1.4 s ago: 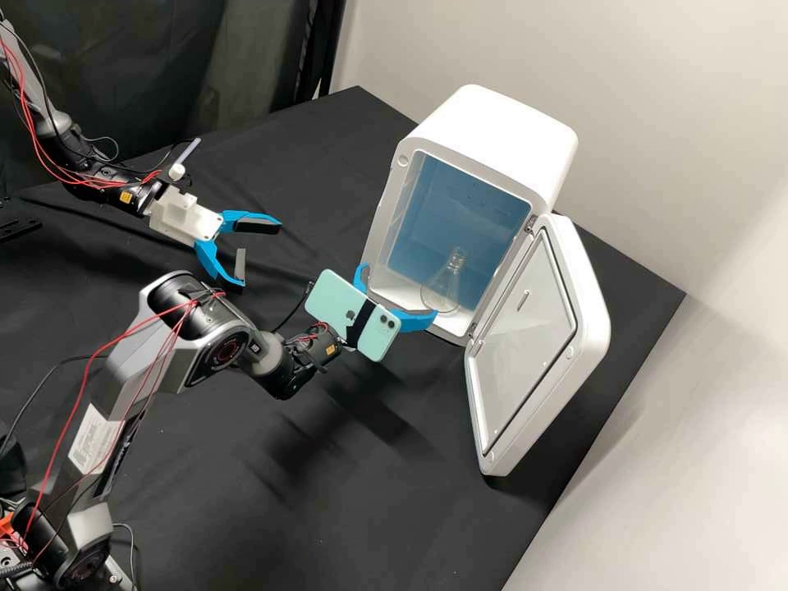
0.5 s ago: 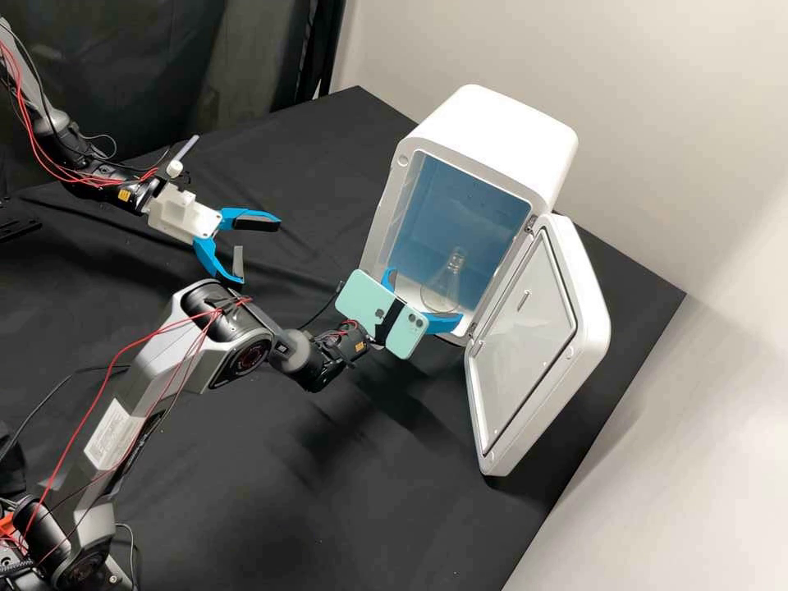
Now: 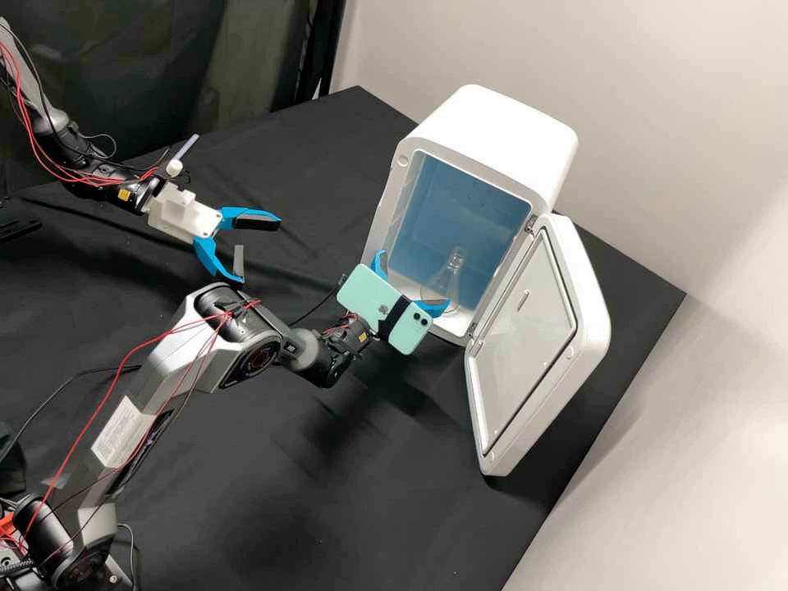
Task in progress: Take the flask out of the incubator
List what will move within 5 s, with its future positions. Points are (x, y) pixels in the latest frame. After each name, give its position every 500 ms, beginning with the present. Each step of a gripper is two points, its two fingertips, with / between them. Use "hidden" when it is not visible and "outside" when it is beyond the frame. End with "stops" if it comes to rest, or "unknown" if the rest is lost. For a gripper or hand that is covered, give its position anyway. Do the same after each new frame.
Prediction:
right gripper: (384, 251)/(449, 302) (387, 252)/(454, 304) (390, 252)/(458, 306) (394, 253)/(462, 309) (399, 260)/(466, 317) (405, 267)/(473, 323) (401, 266)/(467, 320) (403, 272)/(469, 323) (410, 272)/(477, 322) stops

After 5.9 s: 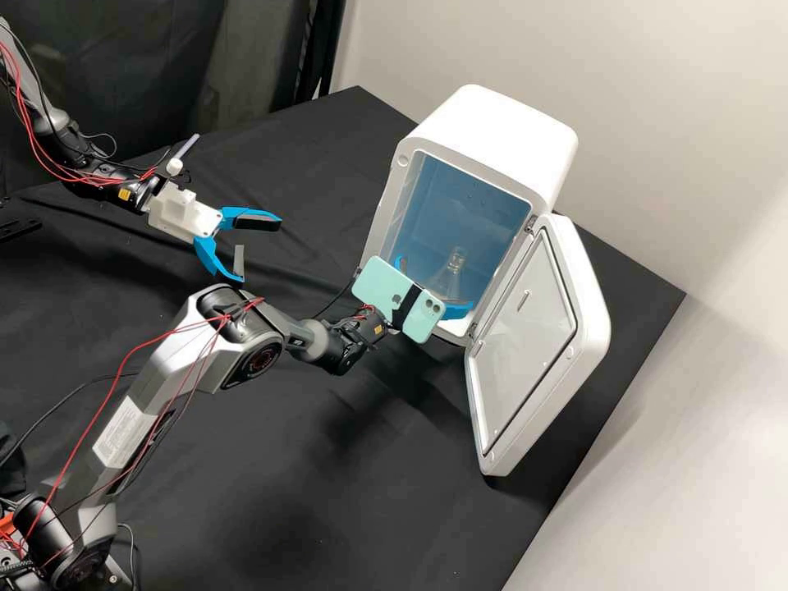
right gripper: (404, 257)/(473, 304) (403, 256)/(472, 299) (406, 255)/(475, 296) (413, 254)/(480, 295) (417, 252)/(484, 294) (417, 253)/(484, 294) (419, 254)/(483, 294) (422, 256)/(479, 292) (429, 259)/(473, 288) (433, 262)/(469, 285) (428, 263)/(461, 286)

